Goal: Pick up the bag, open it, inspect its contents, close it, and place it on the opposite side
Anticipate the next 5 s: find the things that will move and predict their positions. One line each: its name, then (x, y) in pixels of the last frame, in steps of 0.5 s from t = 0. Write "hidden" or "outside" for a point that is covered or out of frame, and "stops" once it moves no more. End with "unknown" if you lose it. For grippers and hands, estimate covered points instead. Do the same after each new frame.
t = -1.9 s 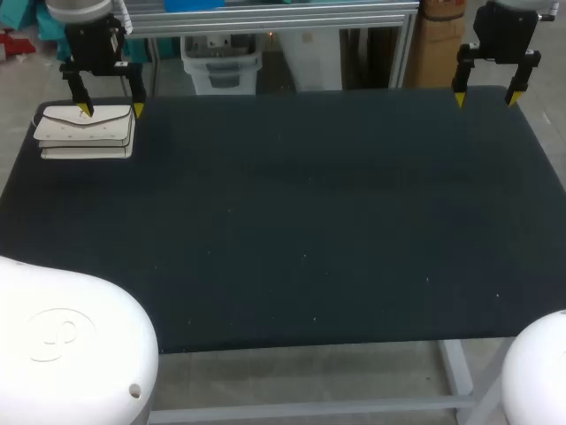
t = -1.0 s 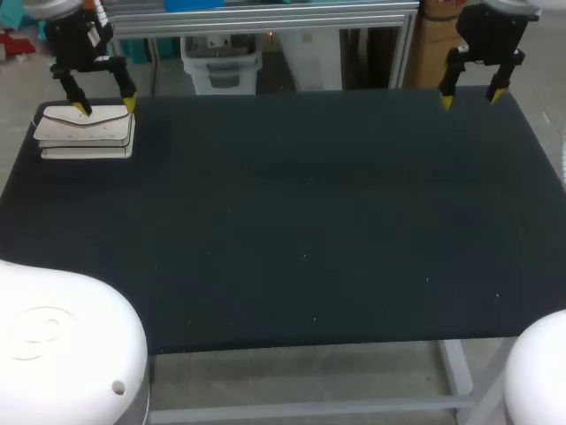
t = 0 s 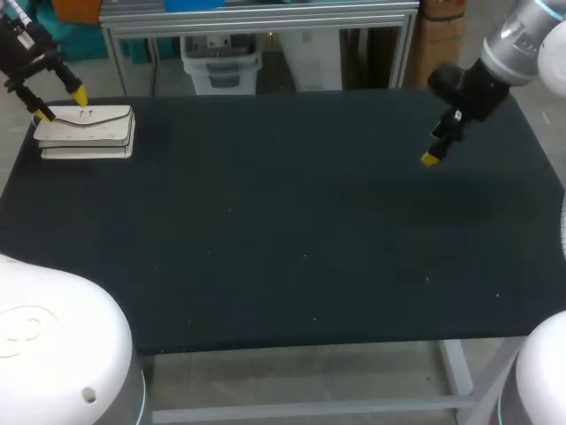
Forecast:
white handbag: (86, 131) (86, 131) (86, 131) (86, 131) (86, 131) (89, 132) (103, 136) (129, 144) (157, 160) (166, 167) (168, 171)
robot's left gripper: (64, 107) (60, 101) (36, 107) (29, 119) (37, 124) (45, 131) (59, 134) (85, 136) (114, 148) (121, 152) (117, 149)
robot's right gripper: (434, 144) (431, 142) (410, 161) (401, 177) (397, 180) (398, 179) (398, 179) (395, 186) stops

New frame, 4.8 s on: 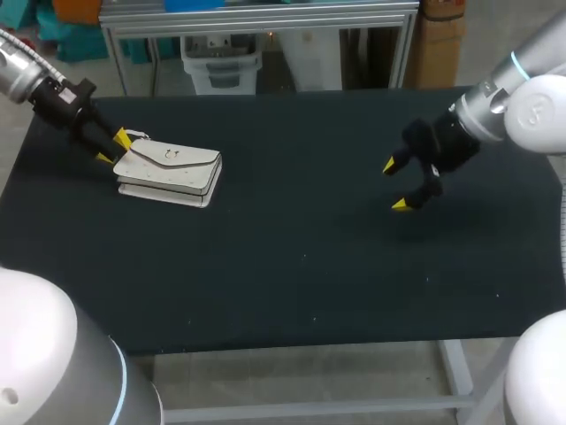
white handbag: (168, 171) (168, 171) (170, 172) (176, 174) (183, 174) (195, 179) (220, 186) (251, 192) (268, 195) (276, 198) (283, 201)
robot's left gripper: (117, 149) (119, 150) (125, 160) (134, 162) (143, 168) (144, 169) (180, 184) (208, 195) (235, 200) (234, 206) (242, 204)

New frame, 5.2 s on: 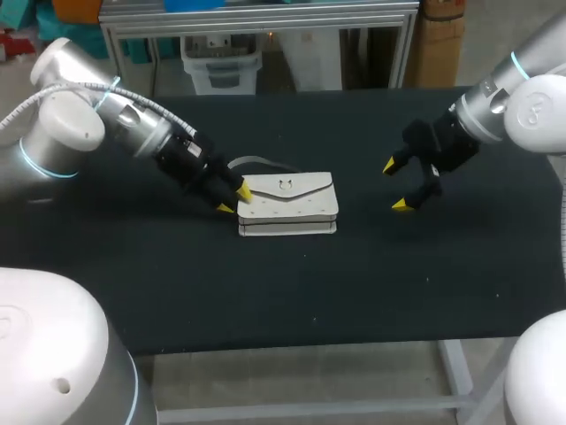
robot's left gripper: (238, 200) (206, 185) (197, 166) (195, 167) (199, 160) (202, 169) (204, 165) (212, 179) (213, 183) (213, 185) (217, 187)
robot's right gripper: (395, 186) (392, 179) (373, 183) (364, 187) (335, 196) (328, 202) (326, 205) (323, 201) stops

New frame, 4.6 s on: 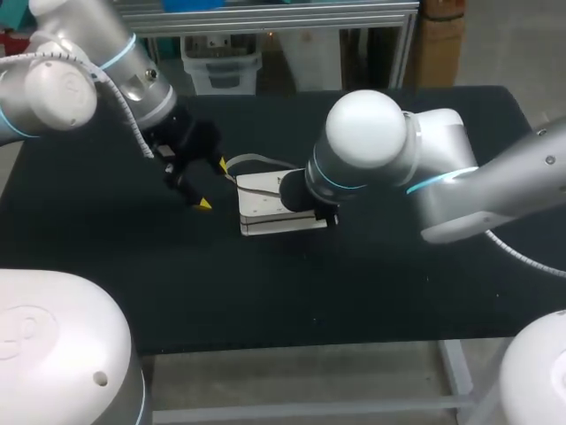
robot's left gripper: (213, 185) (218, 187) (221, 184) (224, 177) (223, 179) (226, 178) (231, 182) (249, 193) (258, 198) (266, 195) (270, 190)
robot's right gripper: (316, 198) (320, 199) (320, 203) (313, 212) (313, 213) (314, 212) (310, 215) stops

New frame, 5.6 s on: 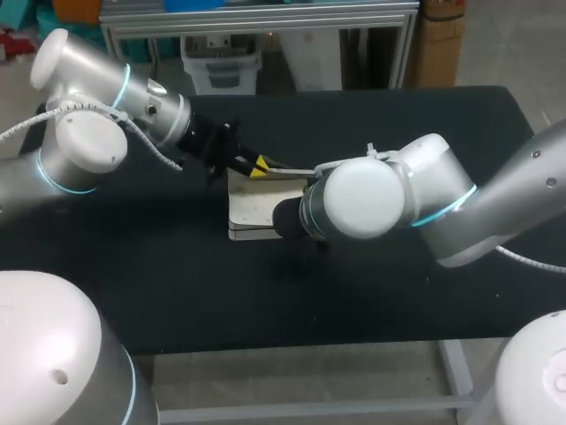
white handbag: (278, 203) (279, 203) (279, 203) (279, 202) (278, 200) (278, 199) (278, 198) (274, 194) (268, 184) (265, 173) (260, 168)
robot's left gripper: (261, 168) (261, 169) (261, 177) (265, 172) (265, 166) (262, 165) (261, 164) (261, 157) (259, 141) (251, 129) (245, 126)
robot's right gripper: (309, 216) (309, 216) (309, 216) (309, 216) (309, 216) (309, 216) (309, 216) (308, 214) (314, 202) (325, 186) (330, 183)

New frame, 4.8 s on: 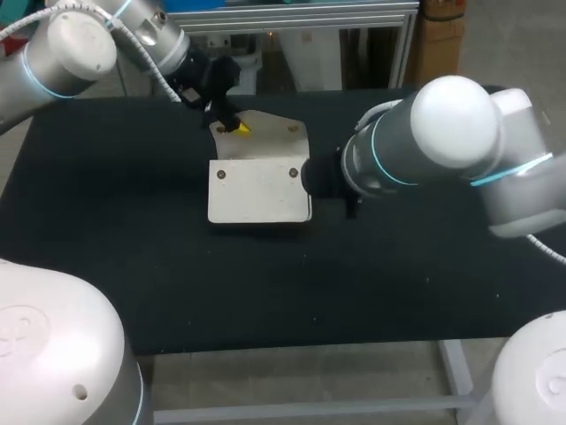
white handbag: (260, 169) (261, 167) (273, 166) (278, 169) (281, 172) (282, 172) (281, 169) (277, 166) (275, 166) (277, 162) (278, 158)
robot's left gripper: (245, 126) (246, 124) (263, 116) (262, 125) (264, 127) (264, 127) (265, 125) (265, 118) stops
robot's right gripper: (329, 183) (331, 183) (322, 169) (330, 153) (323, 149) (314, 147) (302, 148) (302, 151) (301, 152) (298, 154) (303, 155)

